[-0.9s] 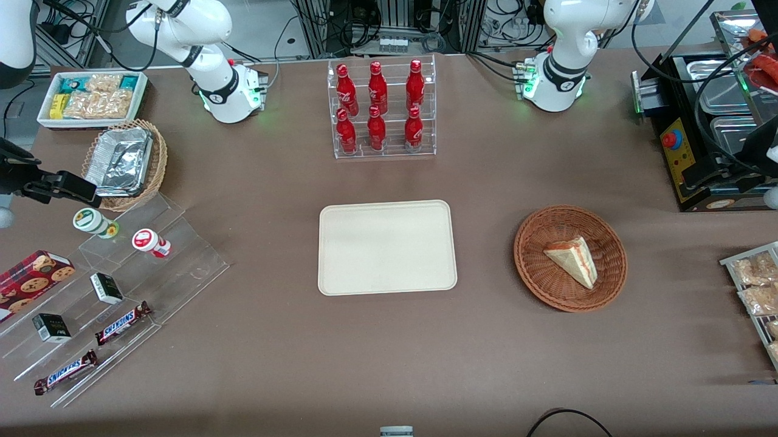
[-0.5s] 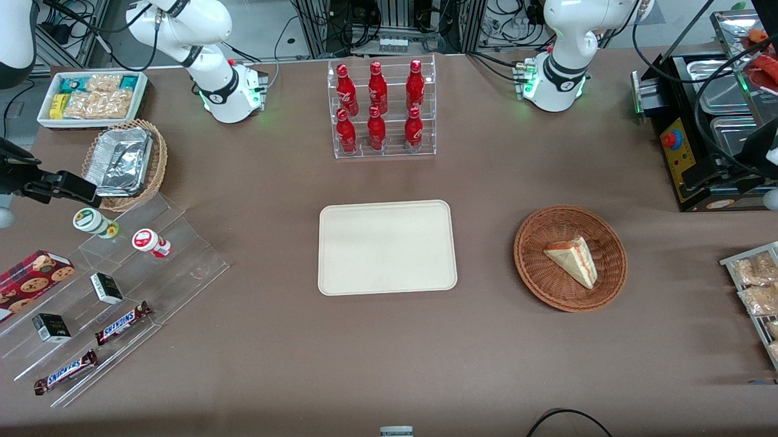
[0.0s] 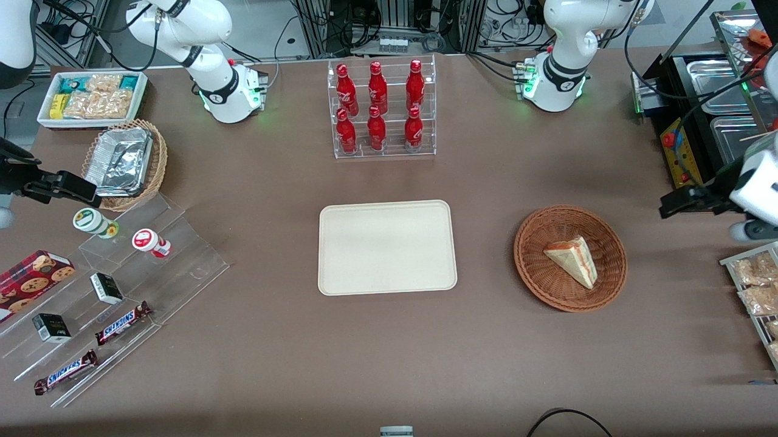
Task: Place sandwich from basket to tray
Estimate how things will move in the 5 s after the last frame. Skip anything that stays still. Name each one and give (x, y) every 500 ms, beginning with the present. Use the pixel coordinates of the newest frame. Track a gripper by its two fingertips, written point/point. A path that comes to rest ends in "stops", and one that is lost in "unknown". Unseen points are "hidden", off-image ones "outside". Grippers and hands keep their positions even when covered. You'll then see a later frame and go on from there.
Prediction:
triangular sandwich: (574, 260) (574, 260) (574, 260) (574, 260) (574, 260) (574, 260) (574, 261) (578, 258) (543, 251) (480, 249) (412, 247)
gripper: (664, 213)/(712, 209) (634, 238)/(674, 229) (593, 253)/(624, 237) (582, 254)/(606, 234) (571, 260)/(593, 239) (565, 259)/(587, 239) (569, 257)/(579, 247) (586, 250)/(592, 244) (544, 236)/(550, 234) (472, 225)/(479, 225) (408, 228)/(413, 228)

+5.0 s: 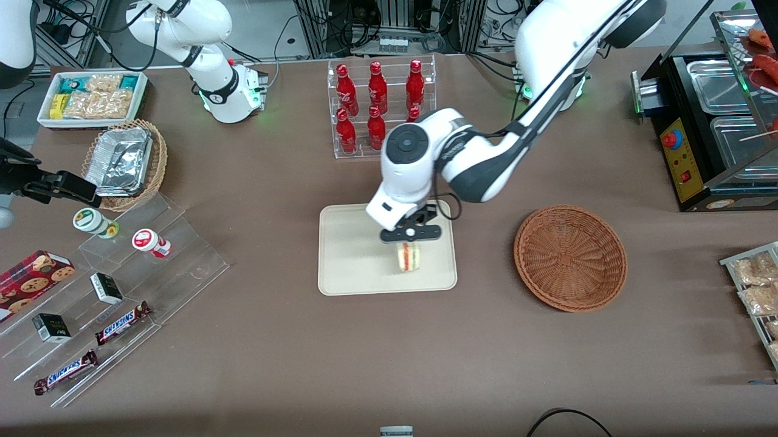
triangular sandwich: (408, 246) (387, 244) (383, 243) stops
gripper: (405, 228)/(411, 228) (385, 229)/(391, 229) (381, 230)/(386, 230) (371, 231)/(395, 231) (370, 229)/(406, 225) (433, 210)/(475, 199) (526, 185)/(574, 177) (582, 179)/(631, 175) (623, 172)/(673, 168) (635, 174)/(687, 171) (650, 183)/(702, 179)

